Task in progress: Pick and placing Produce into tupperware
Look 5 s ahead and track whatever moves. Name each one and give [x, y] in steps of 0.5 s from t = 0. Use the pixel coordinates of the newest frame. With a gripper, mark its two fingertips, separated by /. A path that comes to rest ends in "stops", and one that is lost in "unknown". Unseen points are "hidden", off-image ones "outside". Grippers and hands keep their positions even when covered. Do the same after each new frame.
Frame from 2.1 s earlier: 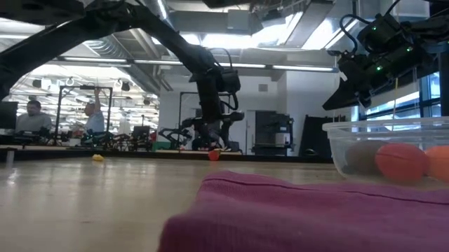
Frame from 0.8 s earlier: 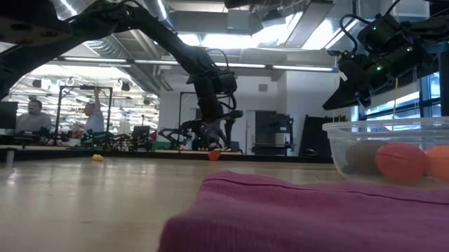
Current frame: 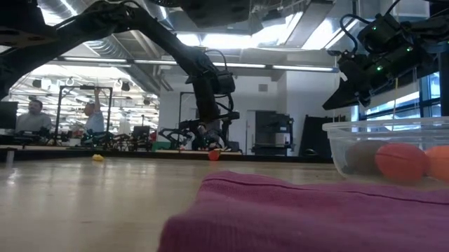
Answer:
red strawberry: [214, 155] [214, 155] [214, 155] [214, 155] [214, 155] hidden hidden [211, 155] [210, 155] [263, 88] [318, 42]
robot's left gripper: [205, 147]/[223, 144] [208, 149]/[224, 146] [203, 150]/[220, 147] [206, 160]/[222, 157] [204, 161]/[220, 158] [204, 159]/[220, 157] [205, 160]/[218, 158] [204, 160]/[216, 159] [207, 159]/[215, 159] [264, 99]/[268, 90] [324, 43]/[326, 31]

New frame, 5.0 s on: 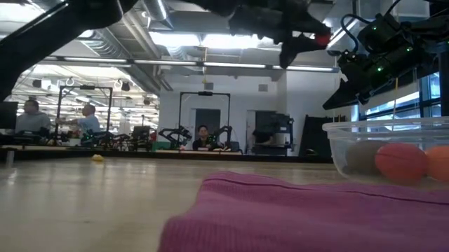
red strawberry: [322, 39] [343, 50] [356, 56] hidden hidden hidden hidden hidden hidden hidden hidden
robot's left gripper: [327, 44]/[329, 32] [349, 44]/[354, 35] [361, 84]/[369, 77] [360, 104]/[369, 98] [365, 123]/[375, 119] [365, 126]/[377, 120] [360, 104]/[373, 87] [303, 60]/[312, 50] [206, 67]/[206, 63] [168, 85]/[166, 81] [127, 103]/[119, 102]
robot's right gripper: [323, 110]/[324, 111] [323, 110]/[324, 111] [323, 111]/[324, 112] [323, 111]/[324, 112] [323, 111]/[324, 112] [325, 115]/[325, 116] [326, 120]/[327, 121] [312, 78]/[313, 79] [311, 60]/[311, 61] stops

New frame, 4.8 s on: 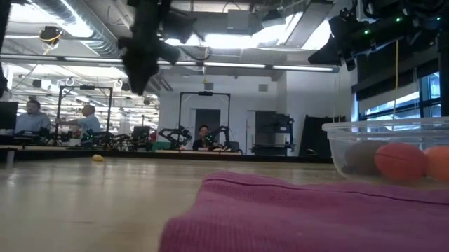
yellow baby corn: [98, 158] [98, 158] [98, 158] [98, 158] [98, 158] [137, 121] [185, 75] [233, 30] [304, 24] [374, 77] hidden
robot's left gripper: [140, 95]/[135, 93] [105, 127]/[94, 126] [105, 145]/[94, 148] [103, 153]/[93, 155] [98, 159]/[90, 161] [94, 161]/[92, 161] [119, 146]/[119, 146] [231, 43]/[231, 43] [296, 7]/[296, 7] [394, 49]/[394, 49] [399, 113]/[400, 113]
robot's right gripper: [310, 62]/[311, 63] [305, 69]/[306, 70] [300, 81]/[301, 83] [298, 78]/[299, 80] stops

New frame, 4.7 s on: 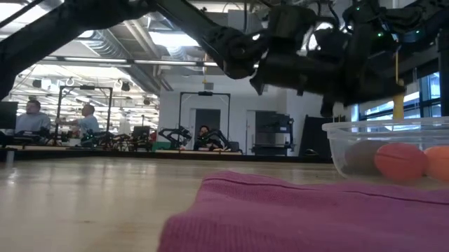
robot's left gripper: [405, 87]/[405, 87] [398, 113]/[400, 111] [388, 101]/[398, 93] [290, 26]/[296, 18] [200, 9]/[203, 4] [141, 28]/[145, 23] [124, 70]/[129, 66] [118, 84]/[124, 79] stops
robot's right gripper: [297, 77]/[298, 78] [297, 77]/[298, 78] [297, 77]/[298, 78] [302, 58]/[303, 60] [325, 23]/[325, 25] [331, 43]/[332, 45] [339, 56]/[339, 58] [338, 56]/[339, 58] [343, 51]/[344, 52] [352, 53]/[353, 55] [350, 62]/[351, 64]

